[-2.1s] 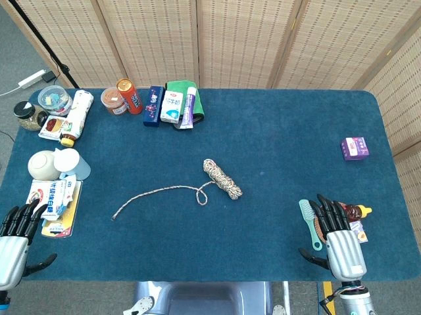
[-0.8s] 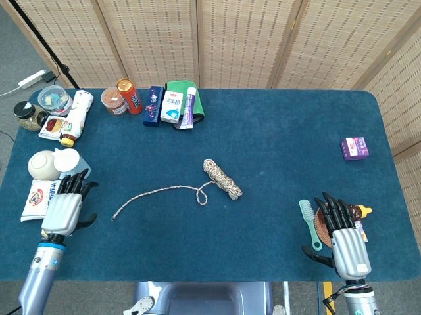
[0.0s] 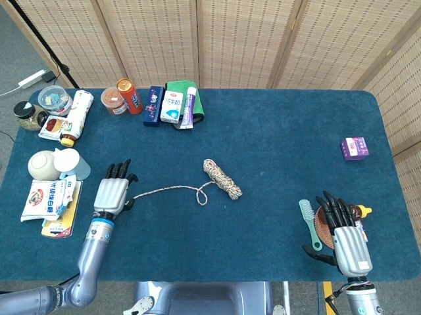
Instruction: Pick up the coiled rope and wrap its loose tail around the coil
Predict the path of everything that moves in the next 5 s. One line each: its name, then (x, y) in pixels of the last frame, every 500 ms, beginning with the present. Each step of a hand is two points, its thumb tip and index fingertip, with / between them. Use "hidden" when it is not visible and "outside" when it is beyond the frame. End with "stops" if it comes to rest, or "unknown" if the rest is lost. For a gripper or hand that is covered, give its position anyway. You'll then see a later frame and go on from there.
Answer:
left robot hand: (134, 200)/(137, 180) (139, 198)/(142, 183) (144, 198)/(147, 188) (144, 196)/(146, 190) (144, 196)/(145, 191) (143, 195)/(145, 192) (143, 195)/(144, 192) (142, 196)/(143, 193) (140, 192)/(141, 189) (135, 184)/(137, 181) (124, 175)/(125, 172)
right robot hand: (303, 246)/(316, 197) (302, 246)/(315, 196) (305, 244)/(319, 195) (305, 244)/(319, 195) (305, 245)/(319, 195) (305, 245)/(319, 195) (305, 245)/(319, 195) (305, 245)/(319, 195) (303, 245)/(317, 195) (297, 243)/(307, 194) (272, 231)/(277, 183)

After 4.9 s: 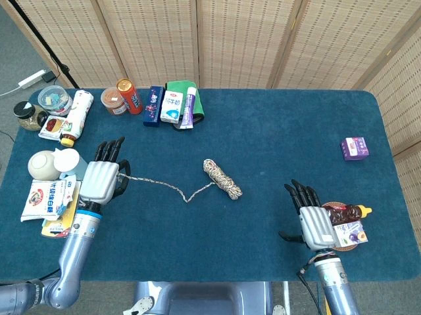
beige coiled rope: (210, 180) (208, 177) (207, 177) (207, 177) (207, 177) (207, 173) (206, 176) (199, 187) (198, 196) (197, 208) (196, 212)
left robot hand: (127, 178)/(128, 175) (112, 166)/(113, 162) (105, 161)/(106, 158) (102, 162)/(104, 159) (105, 162)/(106, 159) (101, 160)/(103, 157) (110, 154)/(112, 150) (136, 140)/(137, 136) (161, 123)/(162, 118) (167, 112)/(168, 107) (166, 118)/(167, 114)
right robot hand: (279, 233)/(285, 185) (245, 222)/(247, 175) (221, 212)/(224, 168) (220, 200)/(223, 159) (221, 197)/(222, 161) (225, 186)/(227, 166) (225, 188)/(222, 170) (218, 200)/(211, 182) (217, 211)/(207, 193) (214, 220)/(203, 204) (210, 224)/(198, 208)

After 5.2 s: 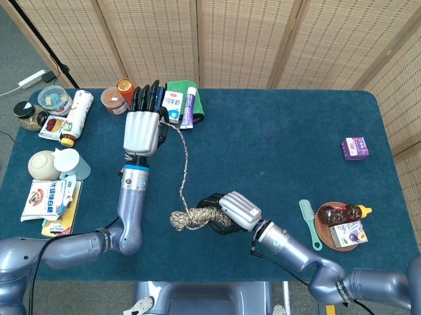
beige coiled rope: (197, 211) (198, 196) (207, 179) (219, 165) (225, 160) (224, 160) (220, 165) (211, 179) (201, 194) (196, 195) (196, 186)
left robot hand: (166, 124)/(167, 120) (166, 138)/(167, 133) (166, 153)/(169, 149) (168, 166)/(171, 161) (182, 175)/(185, 171) (203, 179)/(206, 175) (215, 176)/(217, 172) (214, 164)/(216, 160) (206, 151)/(208, 147) (194, 150)/(195, 146) (184, 150)/(185, 146)
right robot hand: (210, 222)/(198, 206) (208, 209)/(201, 190) (214, 192)/(214, 174) (224, 175)/(227, 160) (229, 169)/(233, 154) (229, 171)/(233, 155) (225, 175)/(228, 159) (216, 187)/(215, 171) (204, 204)/(199, 186) (201, 205)/(194, 186) (204, 195)/(197, 177)

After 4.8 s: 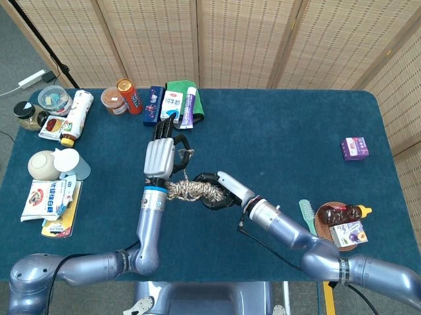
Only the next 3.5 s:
beige coiled rope: (194, 190) (200, 180) (207, 169) (208, 162) (218, 149) (226, 143) stops
left robot hand: (187, 152)/(188, 148) (179, 148)/(180, 144) (177, 151)/(178, 147) (177, 156)/(178, 152) (177, 162)/(178, 158) (178, 166)/(179, 162) (180, 168)/(181, 157) (181, 178)/(181, 135)
right robot hand: (202, 199)/(194, 180) (206, 189)/(201, 172) (212, 178)/(208, 180) (212, 170)/(207, 174) (222, 156)/(217, 161) (230, 149)/(225, 152) (228, 151)/(223, 155) (228, 153)/(223, 156)

